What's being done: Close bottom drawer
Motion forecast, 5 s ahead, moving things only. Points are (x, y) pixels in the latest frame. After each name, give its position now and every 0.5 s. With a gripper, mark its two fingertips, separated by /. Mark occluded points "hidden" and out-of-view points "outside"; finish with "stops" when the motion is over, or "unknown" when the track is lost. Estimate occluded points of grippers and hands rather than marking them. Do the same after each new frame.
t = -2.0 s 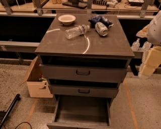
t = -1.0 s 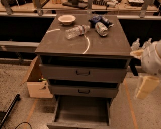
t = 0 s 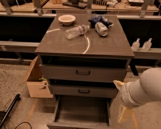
white robot gripper with yellow fingers: (113, 81)/(120, 122) (110, 86)/(116, 125) (107, 91)/(112, 127) (103, 90)/(107, 122) (99, 89)/(102, 118) (99, 92)/(102, 117) (97, 101)/(99, 115) (98, 108)/(99, 118) (98, 115)/(99, 121) (98, 121)/(98, 124) (98, 125)/(98, 127)

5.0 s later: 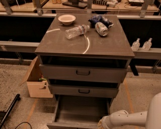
gray drawer with black handle: (82, 114) (82, 114) (82, 114) (82, 114) (82, 113) (82, 112) (82, 111) (82, 108) (82, 106) (83, 105) (83, 103)
white robot gripper with yellow fingers: (98, 125)/(98, 127) (97, 127)/(97, 128) (97, 128)/(97, 128) (97, 128)/(97, 128) (96, 128)/(96, 128) (95, 128)/(95, 128) (94, 126)/(94, 128) (93, 123)/(94, 125) (93, 117)/(93, 119) (92, 111)/(93, 113) (92, 108)/(92, 109)

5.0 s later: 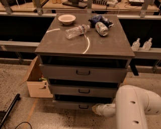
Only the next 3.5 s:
white robot gripper with yellow fingers: (92, 108)/(92, 109) (92, 106)/(92, 108) (91, 105)/(91, 107) (89, 104)/(90, 106) (89, 104)/(89, 105) (88, 103)/(88, 104) (88, 103)/(88, 104) (93, 105)/(93, 107)

